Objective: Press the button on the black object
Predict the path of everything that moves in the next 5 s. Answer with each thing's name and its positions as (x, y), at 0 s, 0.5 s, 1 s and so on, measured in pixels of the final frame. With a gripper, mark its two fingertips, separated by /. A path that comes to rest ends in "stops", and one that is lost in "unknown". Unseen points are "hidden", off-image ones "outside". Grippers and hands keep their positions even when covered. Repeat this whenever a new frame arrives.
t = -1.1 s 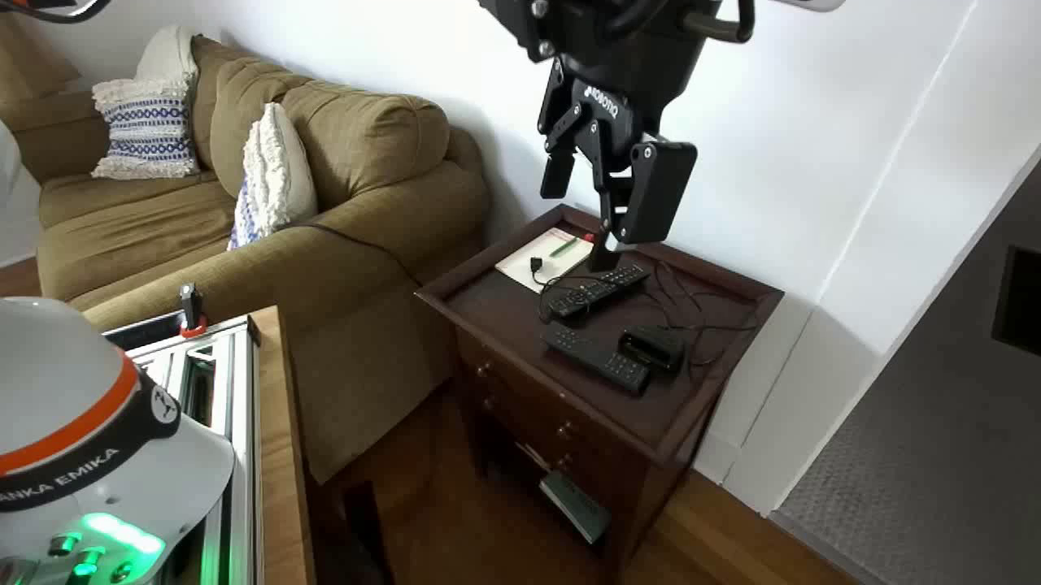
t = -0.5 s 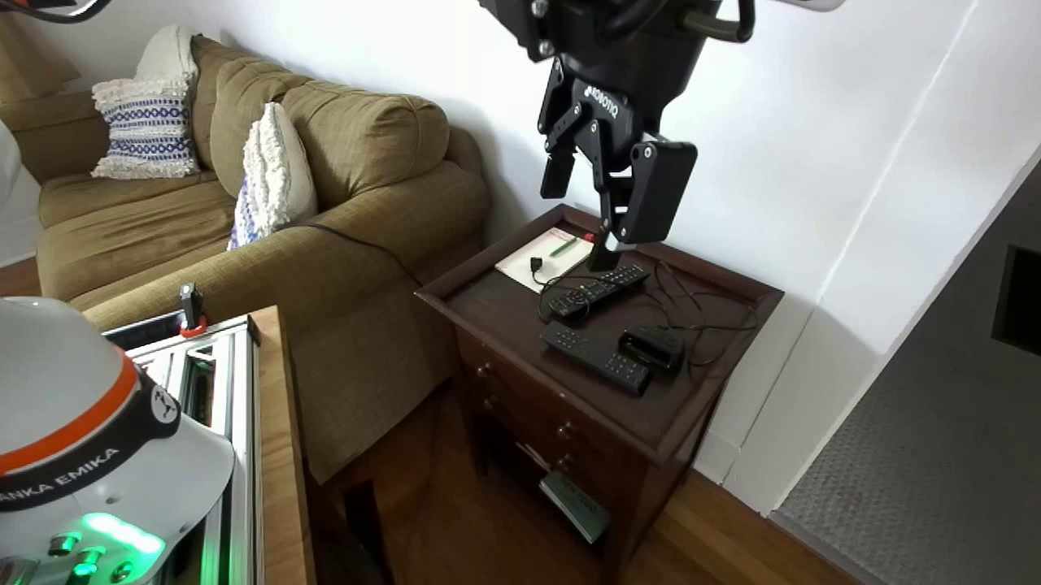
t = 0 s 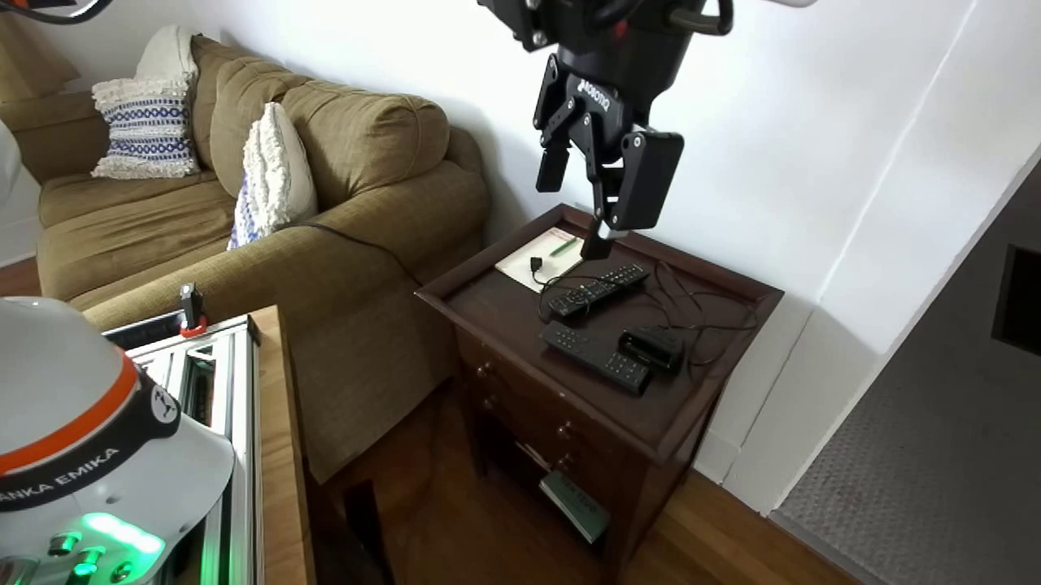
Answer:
gripper: (594, 259)/(550, 197) (582, 239)/(554, 205) (592, 289)/(578, 256) (600, 317)/(595, 294) (615, 308)/(615, 308) (634, 311)/(634, 311) (637, 311)/(636, 311) (648, 313)/(648, 313) (652, 321)/(652, 321) (661, 330)/(660, 330) (661, 327)/(661, 327)

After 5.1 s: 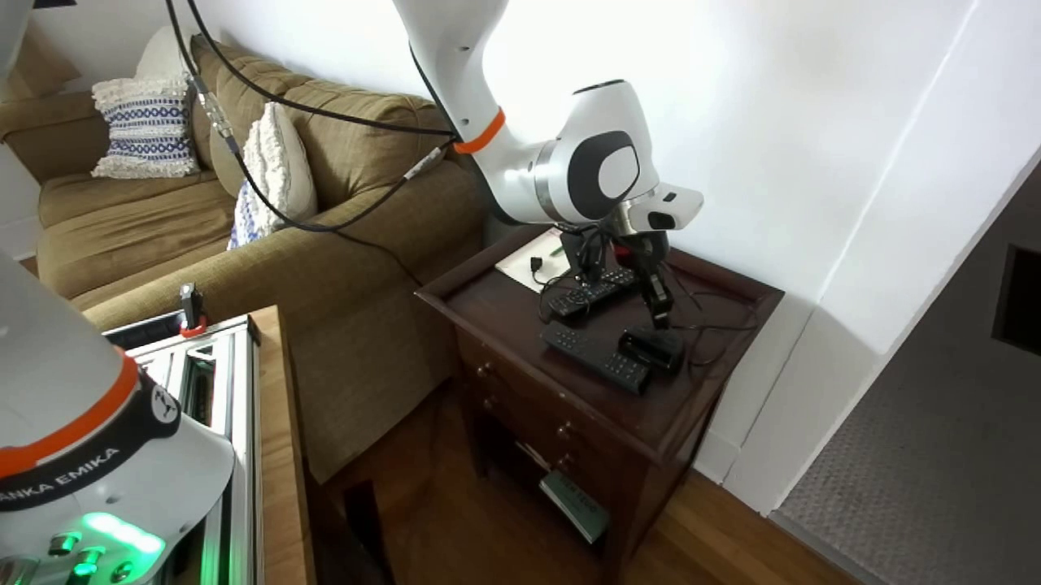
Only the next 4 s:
gripper: (662, 326)/(662, 325) (661, 327)/(661, 327) (662, 329)/(662, 329) (663, 327)/(663, 327) (662, 328)/(662, 328) (660, 332)/(659, 332) (667, 330)/(667, 330) (680, 301)/(678, 299) (658, 262)/(642, 246)

